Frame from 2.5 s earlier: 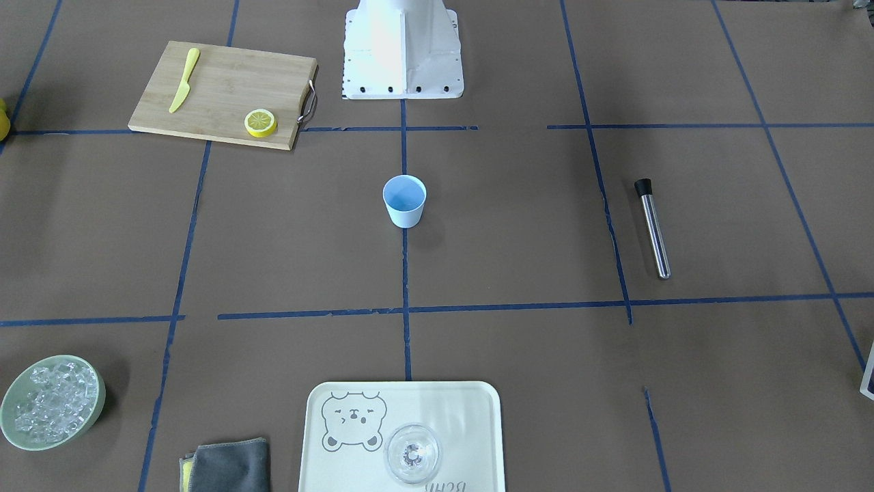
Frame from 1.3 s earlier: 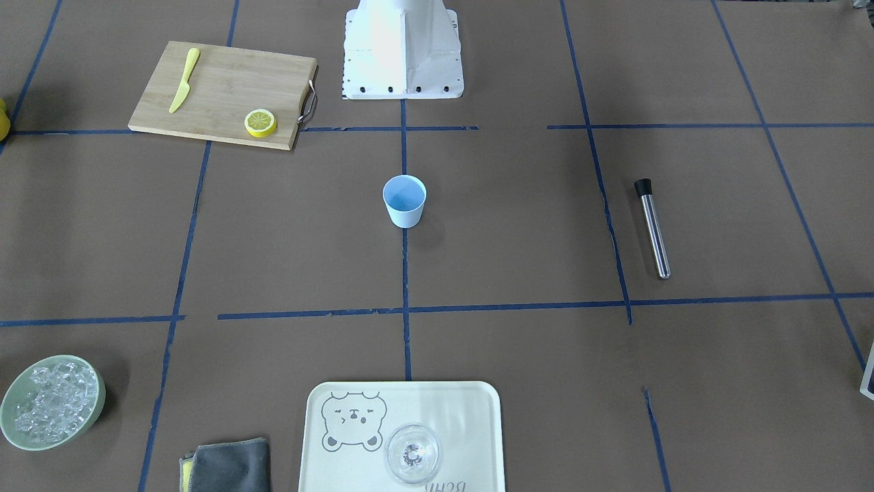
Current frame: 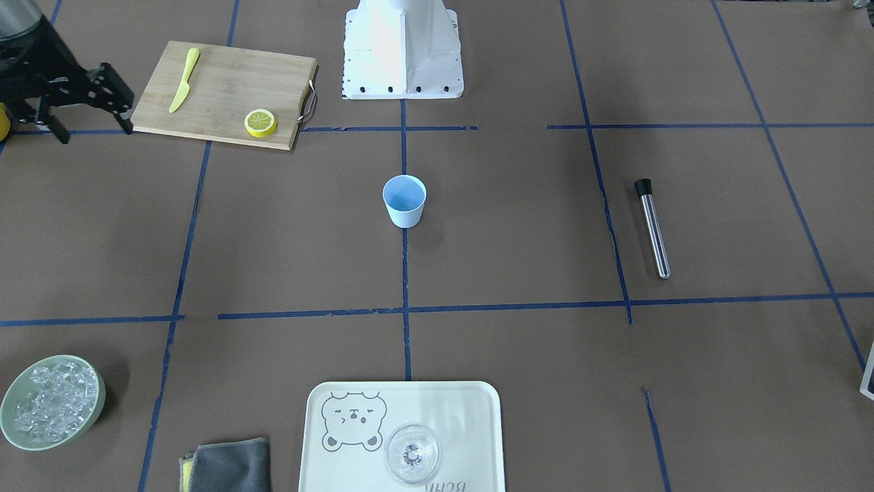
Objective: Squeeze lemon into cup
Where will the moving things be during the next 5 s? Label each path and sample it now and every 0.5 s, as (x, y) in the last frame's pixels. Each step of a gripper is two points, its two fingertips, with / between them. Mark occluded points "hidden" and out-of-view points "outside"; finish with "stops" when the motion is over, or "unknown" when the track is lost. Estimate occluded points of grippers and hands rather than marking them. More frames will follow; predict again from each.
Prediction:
yellow lemon half: (261, 123) (261, 123) (261, 123) (261, 123) (260, 123) (259, 123) (258, 123) (260, 119) (267, 112) (288, 103) (310, 94)
robot's right gripper: (125, 133)/(66, 141) (214, 121)/(162, 124) (261, 124)/(215, 125) (281, 127)/(237, 129) (282, 125)/(238, 126) (279, 126)/(239, 127) (277, 128)/(243, 129) (275, 128)/(245, 129) (280, 118)/(250, 119) (292, 104)/(263, 105) (326, 107)/(298, 106)

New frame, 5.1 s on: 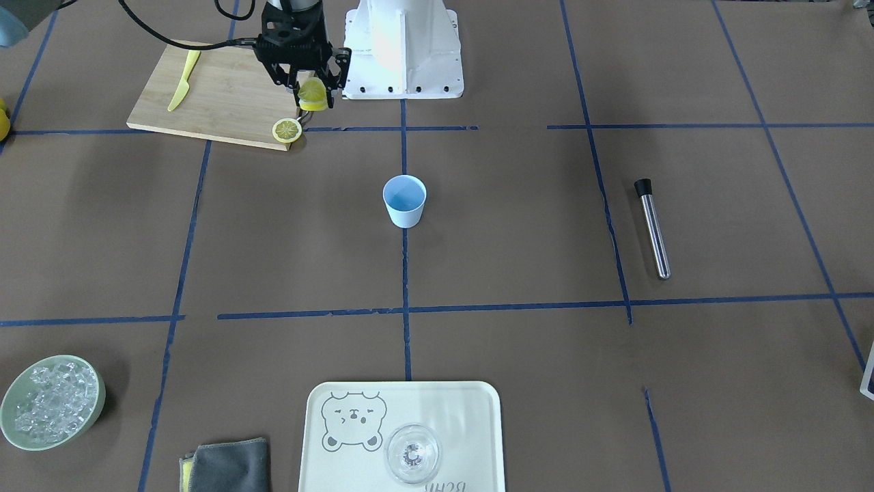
yellow lemon half: (313, 93) (355, 128) (378, 155) (400, 181) (404, 192) (404, 199) (404, 206) stops
robot's left gripper: outside outside outside outside outside outside outside outside (807, 222)/(753, 201) (735, 238)/(701, 235) (696, 264)/(665, 265)
robot's right gripper: (330, 110)/(302, 108) (374, 147)/(346, 143) (410, 189)/(382, 184) (415, 199)/(389, 195) (427, 193)/(377, 186) (390, 187)/(336, 188) (243, 226)/(178, 238) (28, 228)/outside outside outside outside

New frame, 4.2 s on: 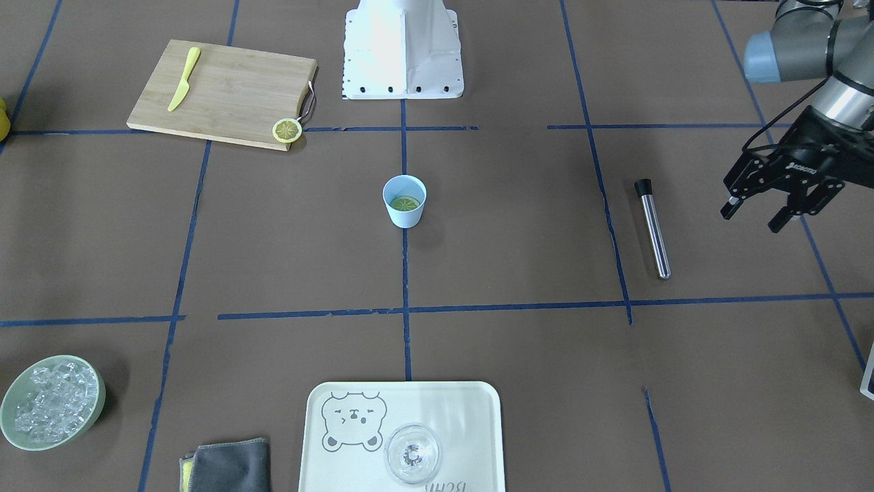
steel muddler with black tip: (653, 228) (653, 228) (653, 228) (653, 228) (653, 228) (653, 228) (653, 227) (653, 225) (630, 221) (583, 214) (514, 192)
robot's left gripper: (775, 230)/(728, 217) (719, 246)/(687, 245) (688, 269)/(657, 269) (692, 270)/(659, 267) (690, 269)/(658, 267) (684, 268)/(653, 265) (675, 267)/(647, 264) (665, 266)/(651, 265) (649, 258)/(634, 255) (588, 245)/(572, 236) (526, 219)/(511, 204)

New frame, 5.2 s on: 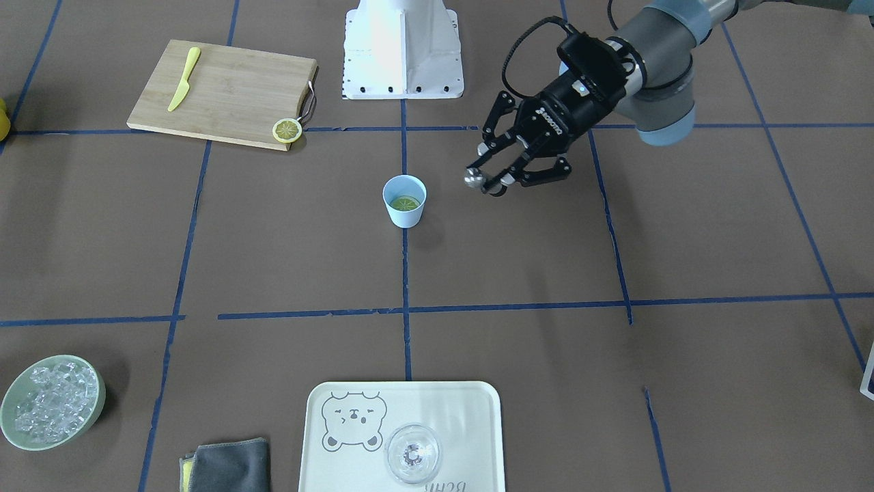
steel muddler with black tip: (486, 183) (448, 175) (411, 166) (388, 164) (389, 170) (392, 176) (412, 183) (461, 195) (553, 211) (605, 209) (648, 208)
robot's left gripper: (483, 193)/(469, 177) (407, 155)/(398, 140) (381, 148)/(371, 133) (381, 164)/(371, 149) (389, 187)/(379, 174) (380, 166)/(370, 152) (391, 169)/(379, 154) (442, 200)/(430, 185) (553, 238)/(538, 227) (635, 242)/(620, 237) (661, 245)/(646, 244)

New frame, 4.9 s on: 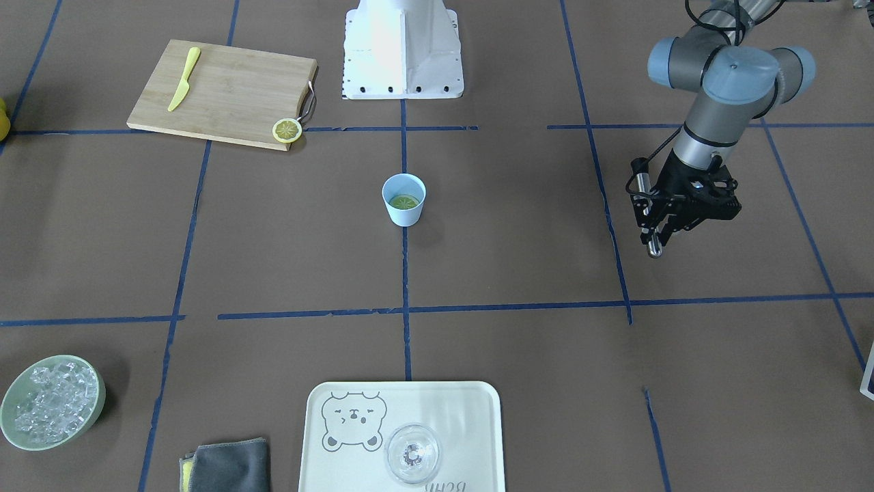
robot's left gripper: (659, 244)/(644, 243) (667, 251)/(652, 251) (669, 256)/(652, 256) (702, 259)/(654, 255) (846, 270)/(781, 256) outside outside outside stops

